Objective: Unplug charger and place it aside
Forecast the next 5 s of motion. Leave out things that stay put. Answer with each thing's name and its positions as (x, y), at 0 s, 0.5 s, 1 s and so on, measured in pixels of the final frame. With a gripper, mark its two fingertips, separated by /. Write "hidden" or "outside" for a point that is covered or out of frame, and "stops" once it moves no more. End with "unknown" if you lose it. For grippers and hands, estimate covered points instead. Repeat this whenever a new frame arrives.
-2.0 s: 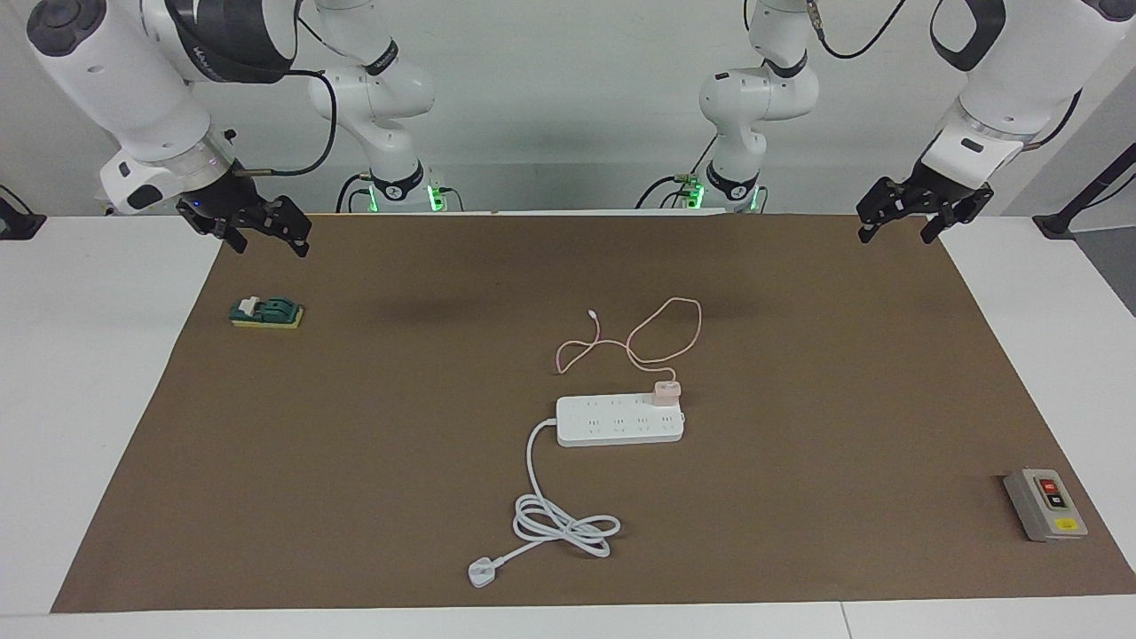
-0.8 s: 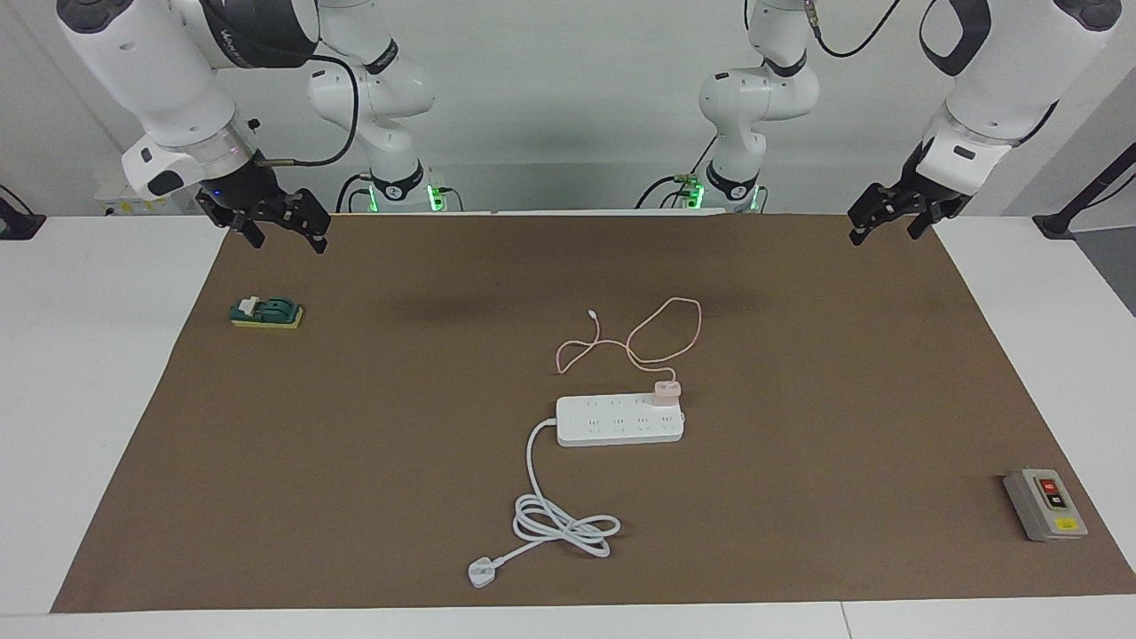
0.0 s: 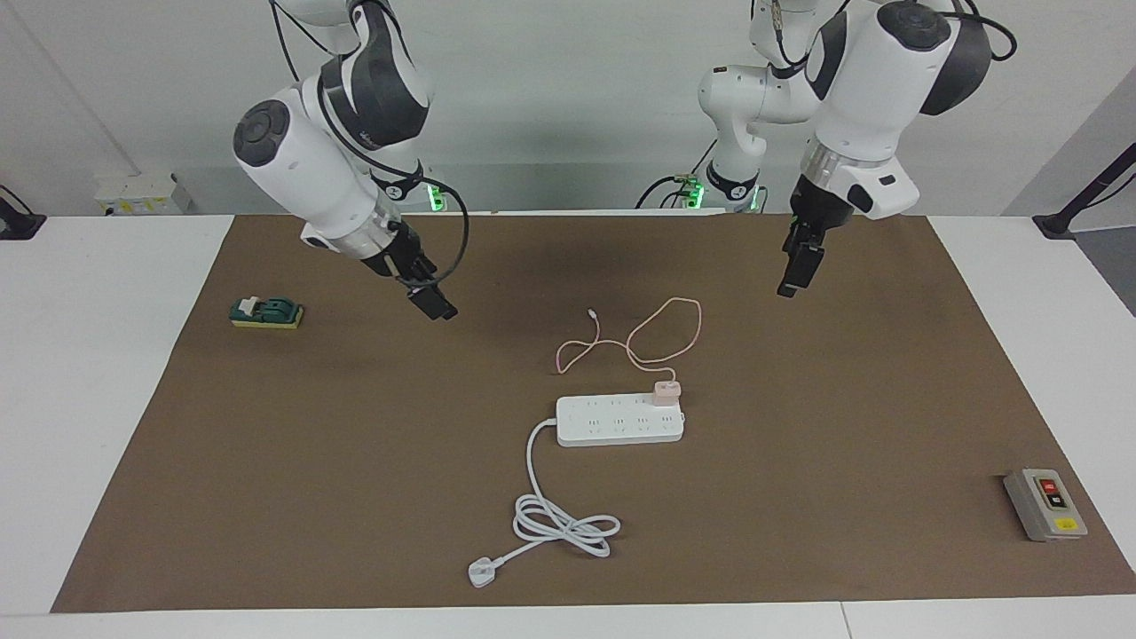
robot's left gripper: (788, 293)/(792, 253) (744, 343)/(728, 298) (708, 371)/(693, 325) (682, 401)/(666, 355) (684, 404)/(668, 358) (676, 404)/(660, 359) (665, 405)/(651, 361) (669, 406)/(657, 363) (667, 412)/(658, 369) stops
robot's right gripper: (429, 274)/(448, 313) (488, 308)/(493, 352) (535, 344)/(533, 389) (553, 360)/(553, 405) (567, 361)/(574, 406) (567, 377)/(577, 420) (568, 385)/(579, 427) (570, 395)/(581, 437) stops

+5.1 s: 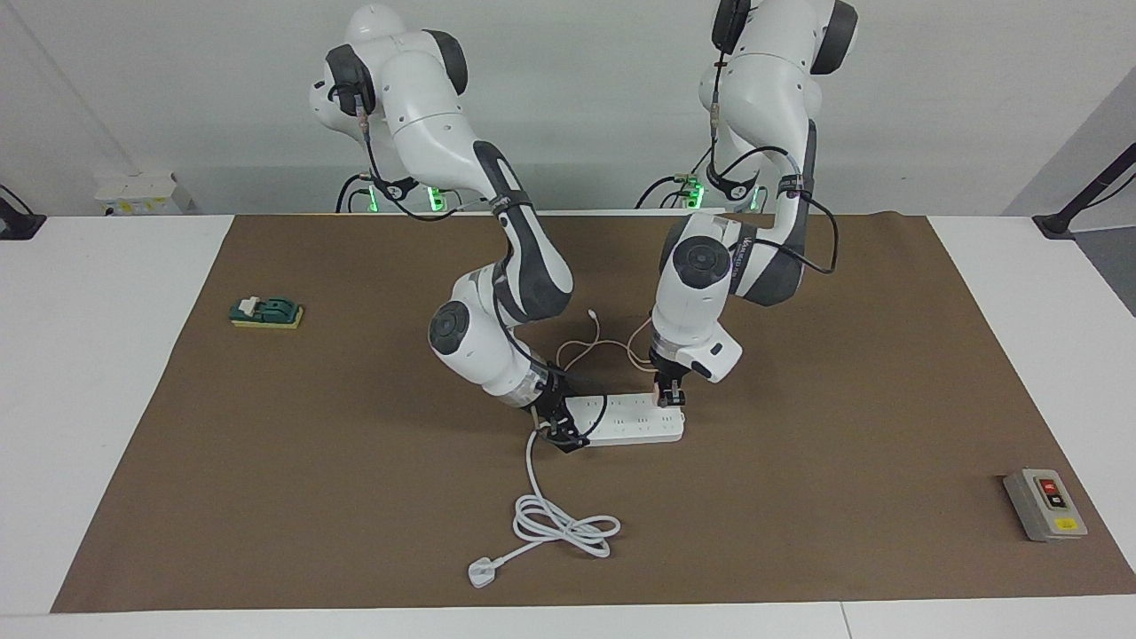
pink charger with cable: (666, 392) (666, 392) (666, 392) (668, 385) (676, 366) (681, 366) (700, 370) (743, 362) (784, 347) (806, 322) (801, 286)
robot's left gripper: (665, 406)/(660, 383) (664, 404)/(661, 389) (664, 404)/(662, 389) (666, 399)/(663, 384) (676, 373)/(673, 358) (678, 375)/(678, 360) (690, 375)/(698, 362) (732, 362)/(745, 353) (776, 348)/(793, 344) (799, 318)/(815, 318) (788, 278)/(802, 280)
robot's right gripper: (575, 401)/(584, 442) (575, 401)/(584, 442) (575, 401)/(584, 442) (575, 401)/(584, 442) (575, 401)/(584, 442) (575, 402)/(584, 444) (575, 402)/(584, 444) (574, 402)/(584, 444) (567, 396)/(577, 439) (526, 372)/(538, 416) (392, 325)/(425, 356)

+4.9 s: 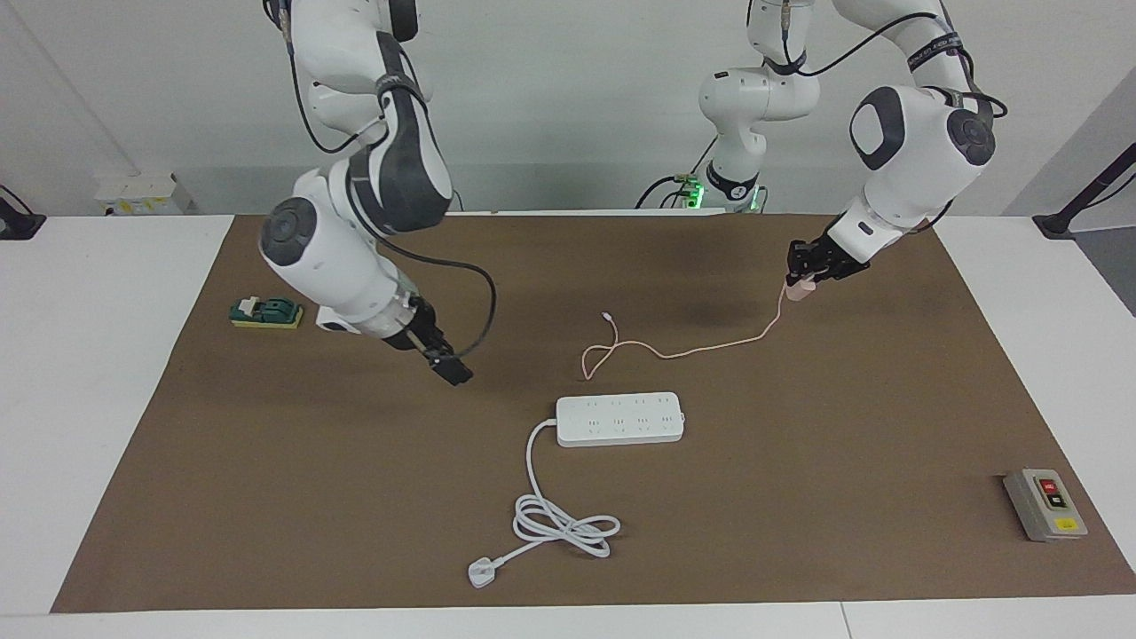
pink charger with cable: (801, 288) (802, 281) (811, 299) (811, 308) (811, 311) (815, 313) (822, 309) stops
robot's left gripper: (791, 282)/(806, 284) (792, 277)/(805, 280) (803, 299)/(817, 301) (803, 304)/(817, 307) (802, 309)/(816, 311) (802, 308)/(825, 311) (802, 304)/(843, 309) (816, 298)/(858, 303) (841, 283)/(885, 282) (867, 256)/(915, 250) (879, 254)/(929, 247)
robot's right gripper: (439, 339)/(466, 376) (310, 291)/(360, 308) (268, 274)/(327, 279) (261, 273)/(319, 277) (247, 260)/(305, 266) (254, 251)/(310, 256) (249, 263)/(306, 267) (228, 264)/(289, 267) (219, 263)/(279, 267) (210, 259)/(269, 263) (211, 259)/(271, 262)

